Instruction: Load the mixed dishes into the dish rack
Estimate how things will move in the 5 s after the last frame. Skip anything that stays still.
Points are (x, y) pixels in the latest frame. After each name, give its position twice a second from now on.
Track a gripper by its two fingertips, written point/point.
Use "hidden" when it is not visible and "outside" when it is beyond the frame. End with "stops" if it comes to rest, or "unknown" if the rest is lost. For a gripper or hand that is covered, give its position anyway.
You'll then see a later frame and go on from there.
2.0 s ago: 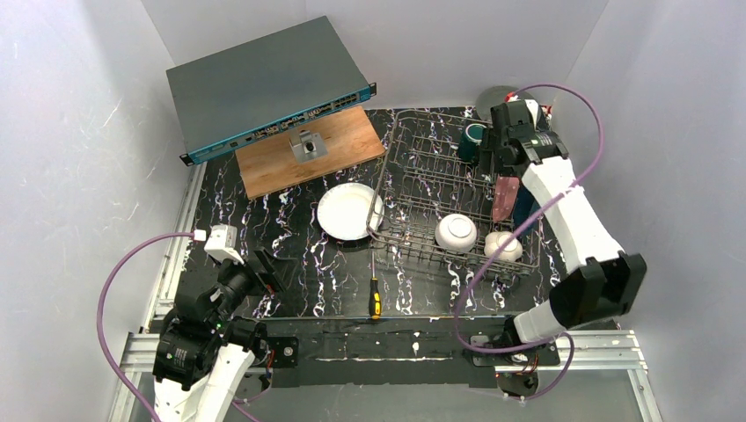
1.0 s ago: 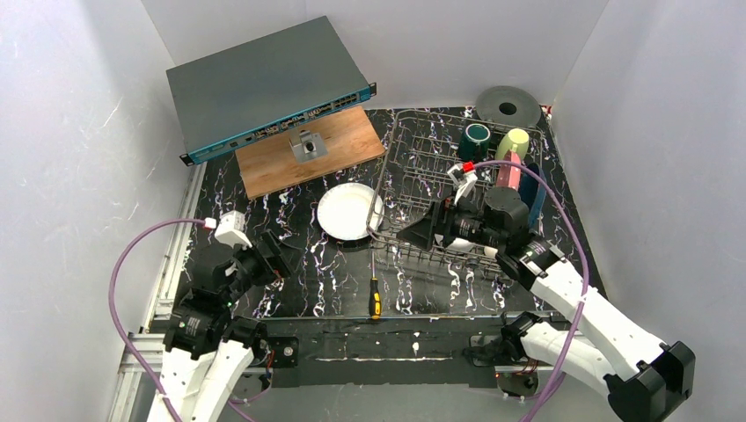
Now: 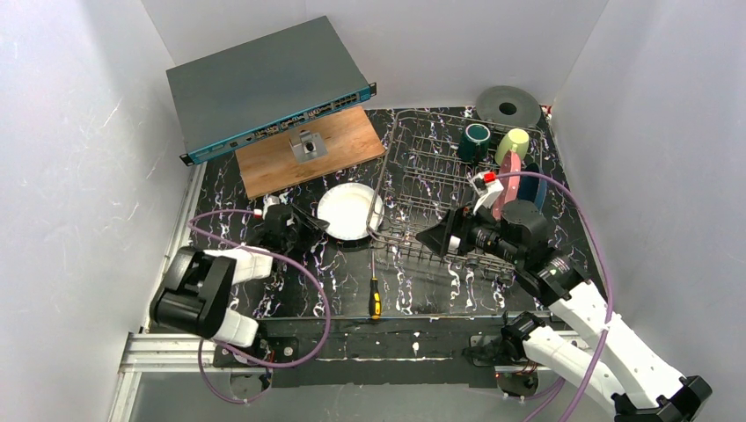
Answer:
white plate: (350, 211) (351, 210) (316, 210) (307, 227) (318, 236) (328, 238) (328, 239) (331, 242) (371, 218) (442, 173) (455, 168)
robot's left gripper: (322, 231)/(328, 224) (329, 218)/(330, 215) (294, 216)/(294, 215) (272, 233)/(272, 232) (292, 237)/(293, 237) (299, 238)/(299, 238) (298, 240)/(299, 240) (296, 244)/(301, 241) (264, 256)/(288, 243) (254, 262)/(284, 252) (252, 261)/(283, 251)
robot's right gripper: (418, 234)/(441, 226) (422, 235)/(447, 228) (422, 236)/(447, 229) (409, 232)/(432, 225) (365, 243)/(379, 237) (339, 249)/(354, 245) (332, 244)/(345, 243) (343, 244)/(349, 244) (395, 217)/(403, 218) (474, 173)/(484, 176) (467, 169)/(477, 172)

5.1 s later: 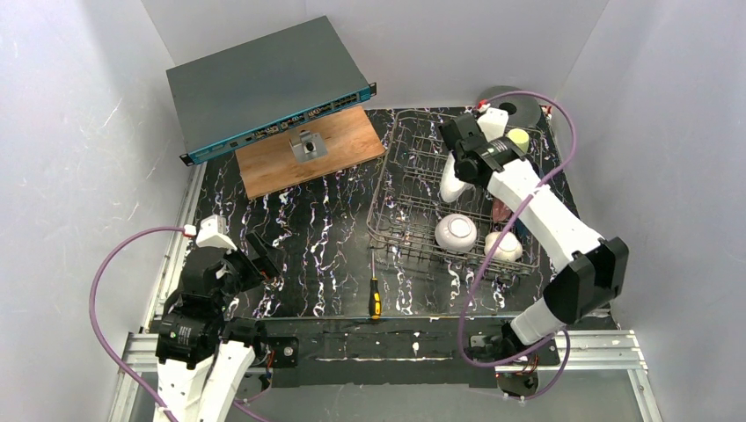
white plate: (456, 168) (462, 167) (473, 172) (475, 174) (475, 176) (473, 177) stops
robot's right gripper: (472, 172)/(482, 175) (475, 167)/(484, 169) (492, 176)/(501, 178) (492, 175)/(501, 176) (490, 179)/(499, 181) (487, 181)/(495, 182) (482, 179)/(498, 182) (475, 179)/(504, 183) (470, 178)/(502, 181) (465, 176)/(490, 178) (459, 174)/(493, 177)

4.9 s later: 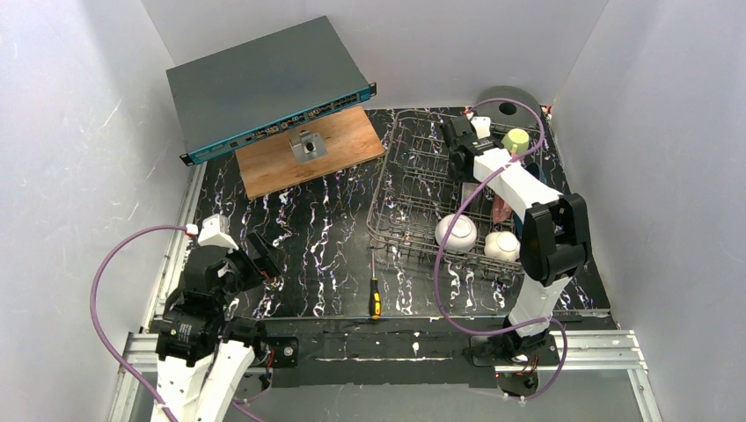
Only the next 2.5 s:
robot's right gripper: (464, 177)/(490, 179) (459, 173)/(493, 175) (465, 156)/(502, 163) (487, 185)/(522, 185) (508, 198)/(541, 209) (527, 211)/(556, 225)

